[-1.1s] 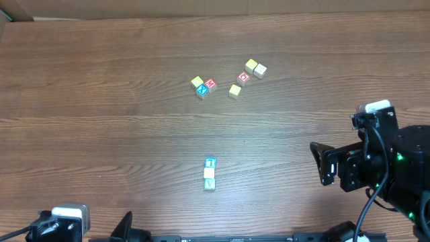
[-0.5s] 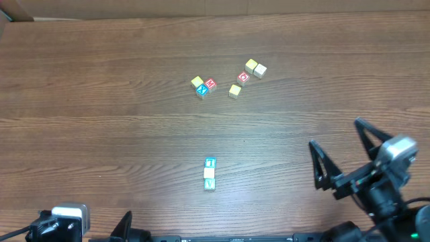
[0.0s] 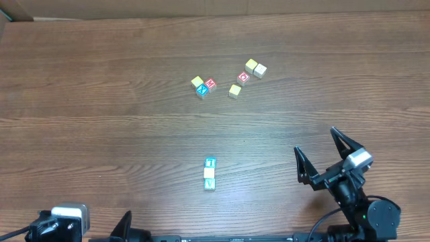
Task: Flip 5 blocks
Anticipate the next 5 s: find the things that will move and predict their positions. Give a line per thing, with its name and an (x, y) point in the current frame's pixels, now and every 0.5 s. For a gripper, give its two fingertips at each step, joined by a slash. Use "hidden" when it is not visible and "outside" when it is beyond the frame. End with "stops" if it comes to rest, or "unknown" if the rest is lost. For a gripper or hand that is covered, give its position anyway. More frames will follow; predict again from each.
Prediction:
robot's left gripper: (68, 208)/(119, 210) (68, 208)/(119, 210) (68, 208)/(119, 210) (68, 208)/(119, 210) (68, 208)/(119, 210) (68, 208)/(119, 210) (65, 165)/(119, 169) (114, 130)/(158, 141) (129, 131)/(168, 141) (129, 134)/(166, 141) (129, 140)/(164, 145)
robot's right gripper: (296, 148)/(330, 129) (317, 134)/(350, 133) (314, 136)/(349, 134) (316, 136)/(352, 134) stops

